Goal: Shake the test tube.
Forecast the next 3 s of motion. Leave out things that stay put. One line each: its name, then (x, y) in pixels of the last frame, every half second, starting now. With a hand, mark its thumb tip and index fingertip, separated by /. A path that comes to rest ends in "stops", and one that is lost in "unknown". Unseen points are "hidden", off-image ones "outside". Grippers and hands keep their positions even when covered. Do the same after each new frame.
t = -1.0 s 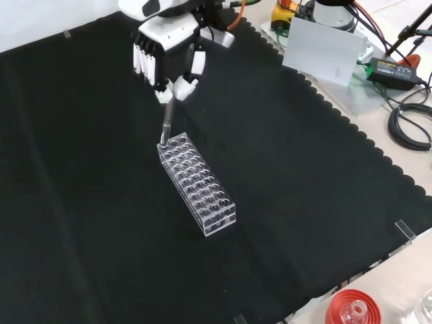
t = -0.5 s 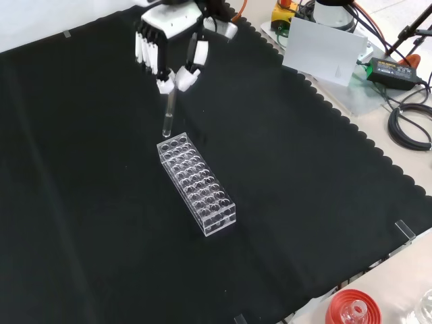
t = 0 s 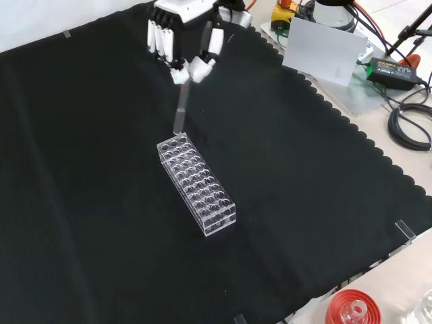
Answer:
clear glass test tube: (182, 99) (205, 117) (183, 97) (154, 66) (149, 63) (166, 87) (175, 99)
white five-fingered robot hand: (194, 77)/(182, 80) (217, 91)/(205, 95) (196, 76)/(184, 78) (168, 49)/(154, 48) (163, 46)/(149, 45) (179, 68)/(166, 69) (189, 79)/(175, 81)

